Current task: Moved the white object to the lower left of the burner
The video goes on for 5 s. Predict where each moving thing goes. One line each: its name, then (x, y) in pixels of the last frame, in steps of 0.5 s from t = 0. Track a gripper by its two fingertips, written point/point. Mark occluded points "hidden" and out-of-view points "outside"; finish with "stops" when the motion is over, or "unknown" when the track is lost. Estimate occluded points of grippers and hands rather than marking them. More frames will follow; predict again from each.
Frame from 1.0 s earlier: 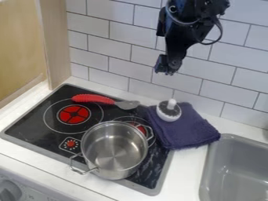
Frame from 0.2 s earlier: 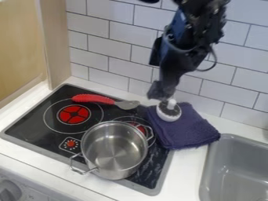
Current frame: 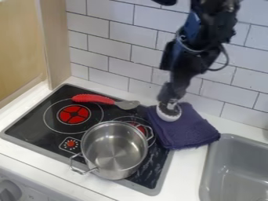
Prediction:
white toy mushroom: (169, 111) (169, 111) (169, 111) (169, 111) (165, 101) (142, 79) (99, 65) (69, 77) (57, 94) (50, 111) (45, 127)
black robot gripper: (160, 99)/(171, 104) (162, 106)/(174, 111) (162, 108)/(173, 115) (165, 109)/(171, 112) (161, 100)/(167, 103) (138, 79)/(144, 82) (94, 66)/(102, 71) (63, 77)/(72, 81) (50, 92)/(60, 97) (43, 108)/(52, 112) (39, 123)/(48, 128)

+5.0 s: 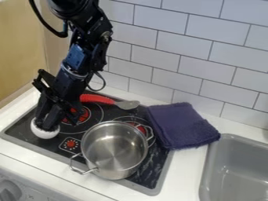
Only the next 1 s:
white toy mushroom: (45, 127) (42, 128) (39, 129)
black robot gripper: (39, 123)/(48, 128) (33, 116)/(49, 131) (28, 107)/(50, 132)

